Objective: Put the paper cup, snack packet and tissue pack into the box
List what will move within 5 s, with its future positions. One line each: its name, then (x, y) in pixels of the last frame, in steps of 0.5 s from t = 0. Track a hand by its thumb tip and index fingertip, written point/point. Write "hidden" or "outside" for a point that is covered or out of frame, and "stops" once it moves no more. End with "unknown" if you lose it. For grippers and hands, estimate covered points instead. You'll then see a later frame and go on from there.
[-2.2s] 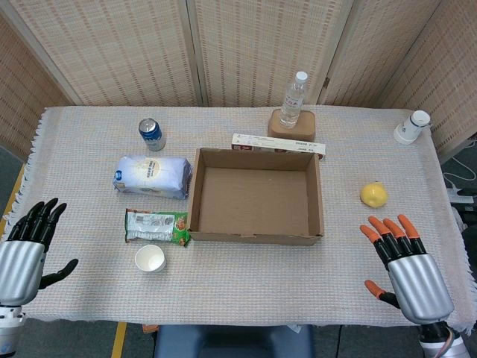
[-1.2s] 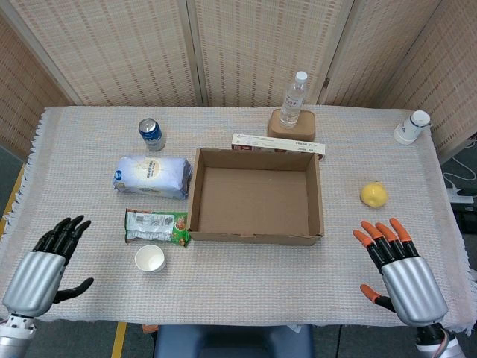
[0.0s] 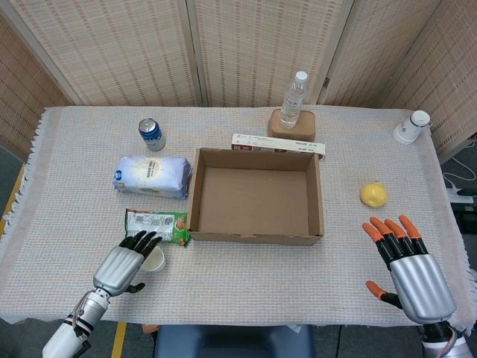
white paper cup: (151, 259) (151, 259) (151, 259) (151, 259) (150, 258) (145, 247) (164, 222) (216, 206) (247, 191) (256, 184) (256, 184)
left robot hand: (144, 285)/(161, 238) (145, 284)/(163, 239) (148, 278)/(164, 238) (151, 273)/(163, 241) (151, 270)/(160, 244) (145, 257)/(153, 231) (162, 234)/(175, 207) (211, 219)/(231, 192) (220, 213)/(244, 175) (168, 230)/(189, 183) (129, 252)/(145, 208)
right robot hand: (367, 283)/(364, 225) (368, 281)/(364, 223) (370, 279)/(367, 221) (371, 278)/(368, 220) (373, 276)/(371, 218) (374, 275)/(373, 217) (375, 276)/(374, 217) (379, 276)/(380, 216) (380, 276)/(383, 216) (377, 278)/(377, 218) (376, 279)/(376, 219)

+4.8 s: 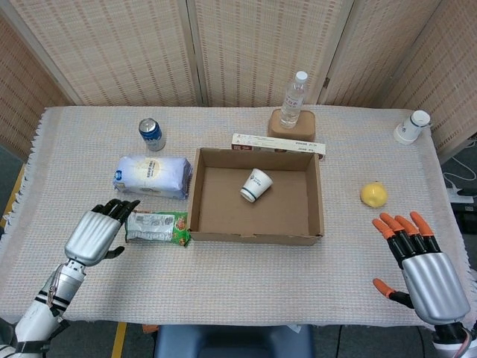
green snack packet: (157, 227) (157, 227) (157, 227) (157, 227) (158, 227) (153, 231) (139, 229) (137, 208) (182, 194) (242, 191) (261, 203)
left robot hand: (124, 248)/(139, 201) (134, 256)/(151, 216) (142, 252)/(160, 213) (148, 247)/(163, 212) (148, 242)/(161, 213) (143, 243)/(154, 219) (128, 241)/(138, 217) (123, 221)/(135, 195) (166, 208)/(179, 180) (228, 204)/(244, 174) (243, 207)/(271, 159)
right robot hand: (374, 280)/(373, 220) (378, 278)/(380, 218) (381, 275)/(384, 215) (382, 274)/(385, 214) (380, 274)/(383, 215) stops

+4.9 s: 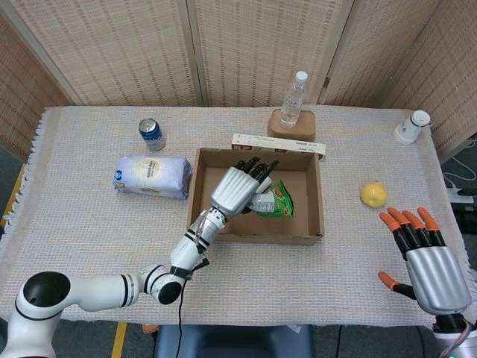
green snack packet: (263, 201) (246, 215) (242, 218) stops
pale blue tissue pack: (152, 177) (152, 177) (152, 177) (152, 177) (152, 177) (152, 175) (144, 167) (141, 155) (209, 156) (260, 183) (257, 191)
left robot hand: (249, 210)/(278, 162) (205, 188)/(228, 143) (164, 199)/(187, 156) (150, 194)/(169, 152) (145, 192)/(161, 151) (143, 191)/(156, 153) (133, 183)/(144, 148) (127, 173)/(138, 136) (188, 174)/(204, 134) (239, 199)/(258, 163) (232, 196)/(254, 154)

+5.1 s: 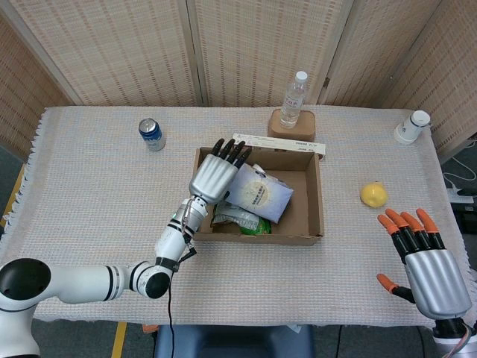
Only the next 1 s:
left robot hand: (228, 194)/(250, 149) (151, 180)/(165, 130) (72, 230)/(72, 181)

